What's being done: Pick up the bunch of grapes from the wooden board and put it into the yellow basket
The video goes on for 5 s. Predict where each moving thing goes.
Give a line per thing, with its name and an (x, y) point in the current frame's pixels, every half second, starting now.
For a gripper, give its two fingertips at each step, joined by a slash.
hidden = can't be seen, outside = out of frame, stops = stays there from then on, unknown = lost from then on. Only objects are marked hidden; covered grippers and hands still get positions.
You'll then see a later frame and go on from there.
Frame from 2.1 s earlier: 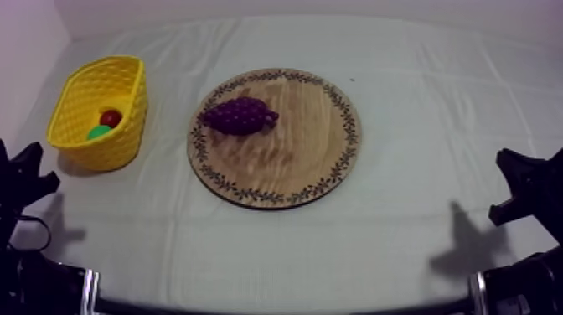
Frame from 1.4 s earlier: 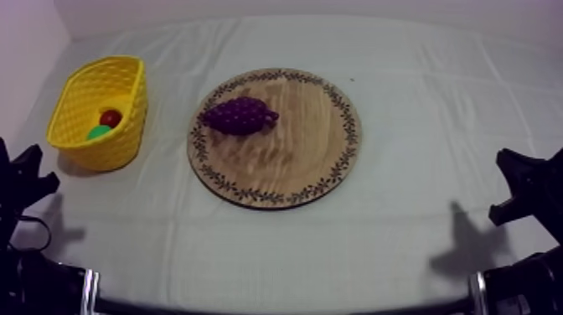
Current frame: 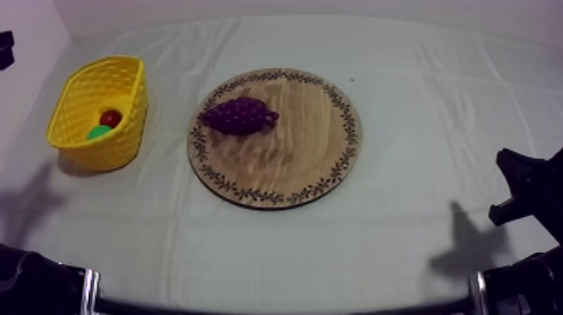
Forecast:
robot's left gripper: (15, 40)/(15, 40) outside outside (190, 20)/(190, 20) (195, 44)/(203, 54) (180, 42)/(208, 87) (199, 72)/(224, 117) (222, 90)/(243, 134) (234, 95)/(254, 137) (239, 106)/(254, 138) (235, 104)/(249, 131)

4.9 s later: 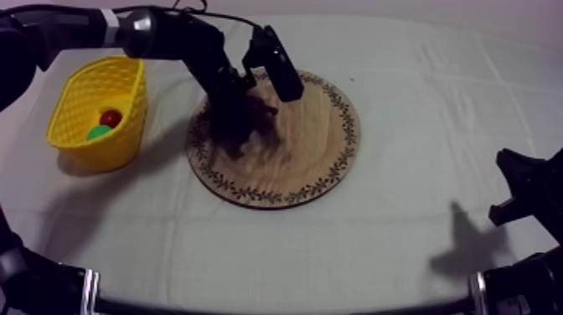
purple grape bunch: (237, 113) (217, 82) (135, 62) (83, 42) (78, 101) (86, 105) (96, 119) stops
robot's left gripper: (236, 106)/(249, 134) (214, 77)/(233, 103) (130, 63)/(160, 78) (76, 43)/(108, 43) (70, 102)/(102, 103) (64, 92)/(105, 93) (59, 74)/(97, 70) (50, 39)/(52, 38) (16, 82)/(16, 82) (37, 144)/(38, 144) (40, 148)/(41, 148)

